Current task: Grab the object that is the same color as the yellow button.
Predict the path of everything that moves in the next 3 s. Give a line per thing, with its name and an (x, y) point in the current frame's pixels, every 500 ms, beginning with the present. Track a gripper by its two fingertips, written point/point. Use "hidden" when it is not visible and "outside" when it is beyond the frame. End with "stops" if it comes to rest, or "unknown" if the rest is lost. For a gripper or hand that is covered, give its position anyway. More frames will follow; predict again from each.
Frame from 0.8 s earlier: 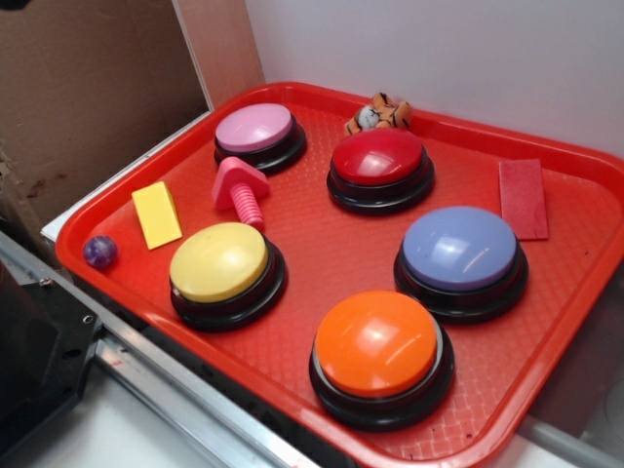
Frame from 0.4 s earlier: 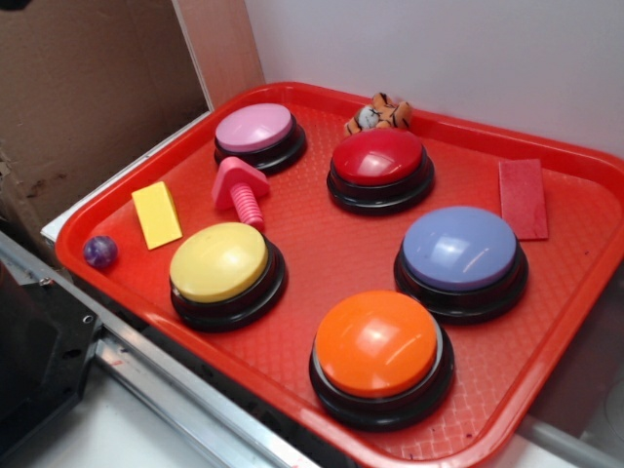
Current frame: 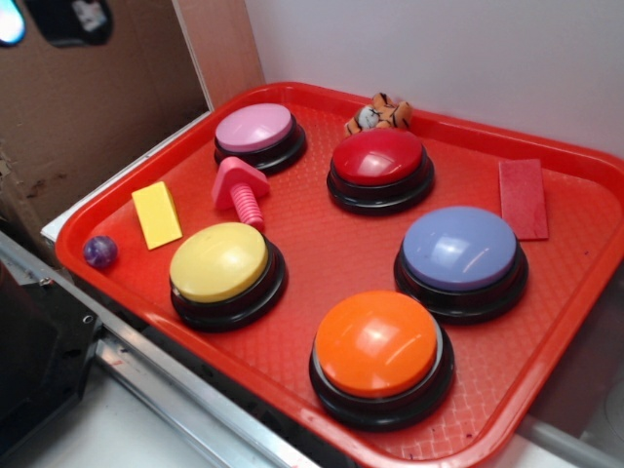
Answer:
yellow wedge block: (157, 214) (157, 214) (157, 214) (158, 214) (161, 211) (160, 206) (169, 129)
robot's right gripper: (29, 44)/(100, 44) (83, 108)/(159, 79) (105, 160)/(173, 125) (140, 196)/(201, 163) (150, 212)/(204, 185) (151, 212)/(201, 194) (168, 137)/(223, 126)

